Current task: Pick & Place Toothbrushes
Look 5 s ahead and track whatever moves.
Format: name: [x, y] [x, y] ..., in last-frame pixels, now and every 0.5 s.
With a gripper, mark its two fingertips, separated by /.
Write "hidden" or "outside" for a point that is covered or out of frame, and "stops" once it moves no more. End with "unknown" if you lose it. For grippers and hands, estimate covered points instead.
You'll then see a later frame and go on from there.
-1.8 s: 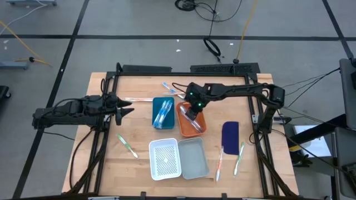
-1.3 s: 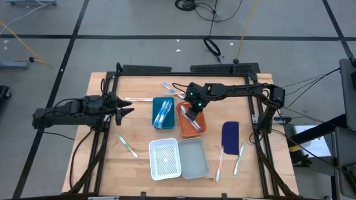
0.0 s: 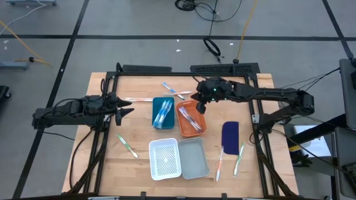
robot's left gripper: [133, 104]/[135, 109] [131, 98]/[134, 103] [131, 97]/[134, 102] stops
robot's right gripper: [191, 97]/[191, 97] [194, 85]/[194, 85] [189, 81]/[189, 81] [191, 89]/[191, 89] [198, 95]/[198, 95] [208, 106]/[208, 106] [220, 134]/[220, 134] [228, 152]/[228, 152] [221, 160]/[226, 158] [217, 161]/[223, 160] [219, 161]/[225, 161]

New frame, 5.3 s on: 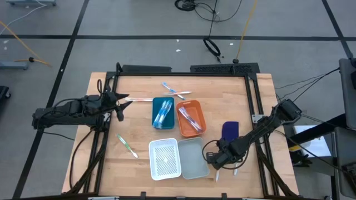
orange toothbrush: [220, 163] [220, 164] [214, 153] [207, 146] [197, 151] [195, 156] [194, 157] stops
robot's right gripper: [217, 162]/[223, 162] [219, 162]/[220, 162] [222, 155]/[222, 155] [207, 140]/[207, 140] [197, 149]/[197, 149] [196, 150]/[196, 150] [194, 153]/[194, 153] [193, 154]/[193, 154] [191, 154]/[193, 153] [187, 138]/[187, 138] [187, 111]/[187, 111]

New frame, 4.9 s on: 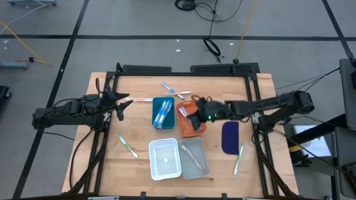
robot's left gripper: [131, 94]/[134, 100] [130, 88]/[132, 92] [129, 86]/[132, 89] [134, 87]/[137, 89] [133, 86]/[137, 88] [135, 85]/[139, 87] [138, 85]/[141, 87] [138, 85]/[141, 87] [142, 81]/[146, 82] [148, 81]/[153, 83] [138, 90]/[143, 94]
robot's right gripper: [186, 117]/[186, 117] [188, 87]/[188, 87] [193, 76]/[193, 76] [190, 80]/[190, 80] [192, 87]/[192, 86] [193, 92]/[195, 89] [201, 99]/[201, 95] [190, 89]/[190, 85] [187, 85]/[187, 83] [193, 78]/[193, 77] [191, 72]/[190, 71]

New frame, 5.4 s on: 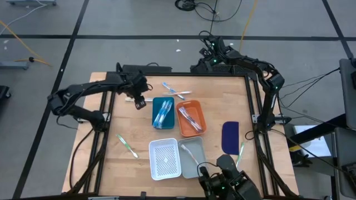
orange toothbrush: [140, 99] [140, 99] [140, 100] [139, 101] [133, 98] [134, 87] [140, 82] [145, 82] [149, 86] [152, 84] [149, 83]
robot's left gripper: [141, 94]/[144, 99] [141, 97]/[142, 103] [141, 101]/[141, 105] [140, 103]/[141, 104] [132, 99]/[132, 100] [136, 86]/[136, 86] [141, 82]/[141, 82] [145, 85]/[145, 85] [148, 88]/[148, 88] [154, 84]/[154, 84] [148, 84]/[148, 84]

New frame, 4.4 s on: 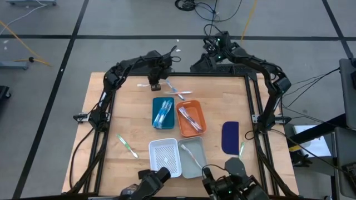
orange toothbrush: [152, 84] [150, 82] [146, 85] [149, 86] [152, 86] [155, 88] [154, 84] [158, 75] [159, 68] [156, 71] [152, 77]
robot's left gripper: [152, 86]/[152, 86] [150, 84]/[150, 84] [146, 87]/[146, 87] [148, 88]/[148, 88] [152, 87]/[152, 87] [154, 90]/[154, 90] [154, 85]/[154, 85] [156, 79]/[156, 79] [162, 66]/[162, 66] [155, 74]/[155, 74] [152, 79]/[152, 79]
robot's right gripper: [194, 67]/[193, 66] [195, 66]/[193, 65] [197, 74]/[197, 72] [197, 78]/[197, 76] [198, 79]/[198, 77] [198, 80]/[198, 78] [198, 80]/[198, 77] [199, 81]/[200, 77] [197, 83]/[198, 81] [188, 88]/[188, 86] [176, 87]/[177, 85]

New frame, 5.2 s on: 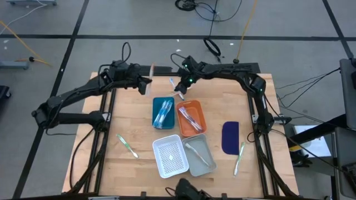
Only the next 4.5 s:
orange toothbrush: [150, 79] [150, 80] [151, 81] [151, 81] [151, 81] [142, 88] [139, 94] [139, 99] [139, 103] [139, 103]
robot's left gripper: [152, 80]/[152, 80] [152, 80]/[152, 80] [152, 80]/[152, 80] [153, 81]/[153, 81] [153, 81]/[153, 81] [144, 86]/[144, 86] [138, 97]/[140, 98] [135, 99]/[141, 100] [131, 89]/[138, 90] [131, 89]/[137, 90]
robot's right gripper: [174, 89]/[175, 87] [177, 90]/[180, 87] [180, 91]/[183, 86] [179, 93]/[182, 88] [181, 95]/[184, 90] [182, 94]/[183, 91] stops

